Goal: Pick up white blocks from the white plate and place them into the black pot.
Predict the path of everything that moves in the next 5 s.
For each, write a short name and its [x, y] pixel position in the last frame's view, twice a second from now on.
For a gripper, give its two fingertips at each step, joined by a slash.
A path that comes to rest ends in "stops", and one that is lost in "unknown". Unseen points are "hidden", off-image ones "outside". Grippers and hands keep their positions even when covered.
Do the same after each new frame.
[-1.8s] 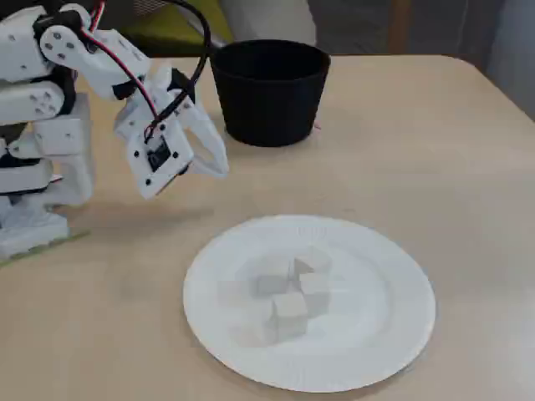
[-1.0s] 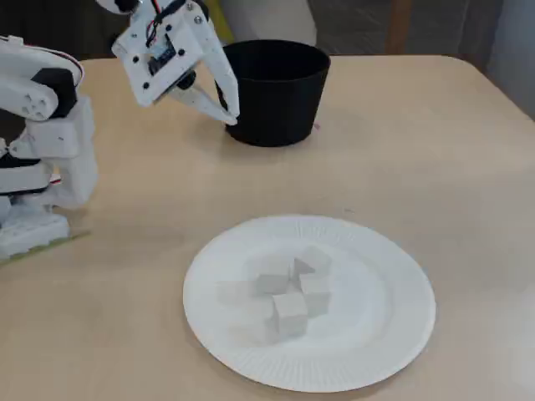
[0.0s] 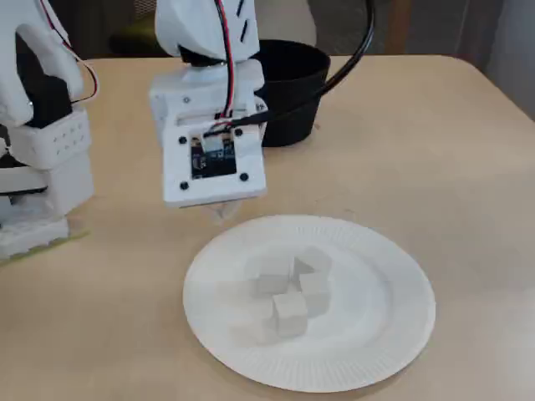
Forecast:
white block: [314, 293] [314, 293] [314, 293] [314, 293] [316, 295] [330, 278] hidden hidden [269, 36] hidden hidden
white block: [289, 315] [289, 315] [289, 315] [289, 315] [289, 315] [279, 314] stops
gripper: [224, 220]/[224, 220] [237, 251]/[294, 244] [268, 266]/[327, 259] [277, 284]/[338, 278] [290, 299]/[341, 293] [318, 286]/[341, 283] outside [282, 22]/[288, 8] [265, 54]/[276, 32] [294, 88]/[294, 88] [222, 237]/[247, 241]

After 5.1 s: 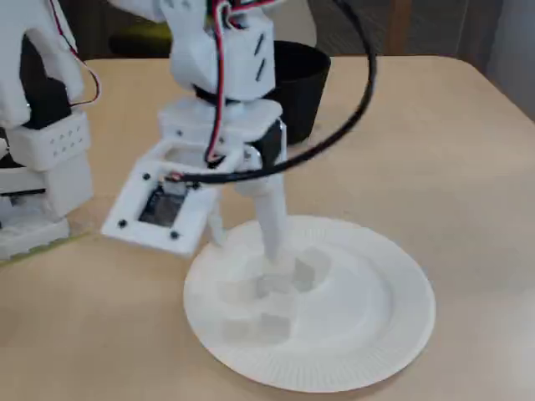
white block: [277, 317] [277, 317] [282, 318] [378, 264] hidden hidden hidden hidden hidden hidden hidden
gripper: [221, 247]/[265, 257] [239, 295]/[300, 317] [267, 322]/[313, 336] [372, 283]/[397, 279] outside outside [242, 52]/[248, 38] [268, 69]/[276, 51] [283, 49]/[284, 47] [255, 149]/[255, 149] [250, 177]/[251, 178]

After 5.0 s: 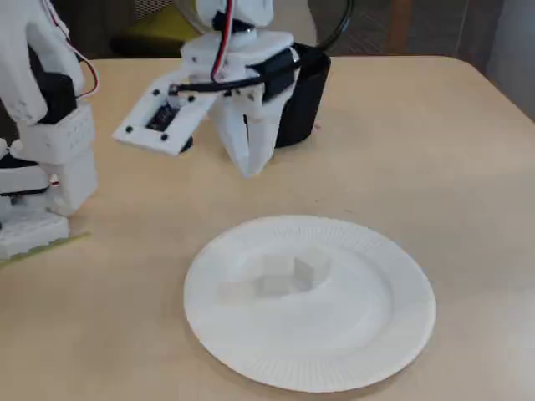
white block: [312, 268] [312, 268] [312, 268] [309, 269] [401, 226] hidden hidden hidden hidden hidden hidden
gripper: [250, 177]/[251, 178] [253, 218]/[319, 244] [272, 242]/[341, 272] [294, 266]/[338, 285] [356, 269]/[375, 273] outside outside [261, 36]/[267, 22] [259, 43]/[267, 21] [277, 55]/[278, 53] [241, 181]/[241, 181]

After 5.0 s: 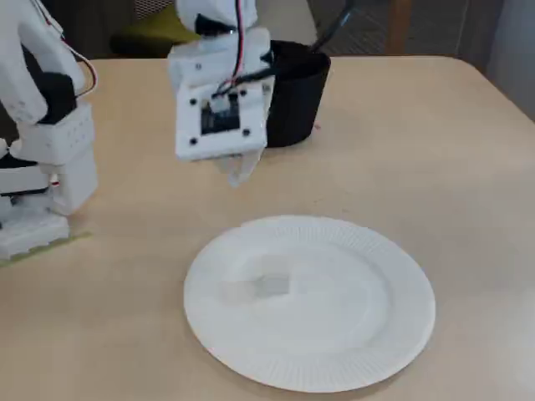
white block: [274, 275] [274, 275] [274, 275] hidden hidden [380, 184] hidden hidden hidden hidden hidden
gripper: [241, 181]/[241, 181] [238, 213]/[238, 213] [251, 249]/[325, 238] [228, 258]/[311, 260] [250, 284]/[271, 285] [318, 252]/[339, 249] outside [295, 5]/outside [257, 62]/[266, 40] [273, 40]/[274, 40] [237, 78]/[237, 78]

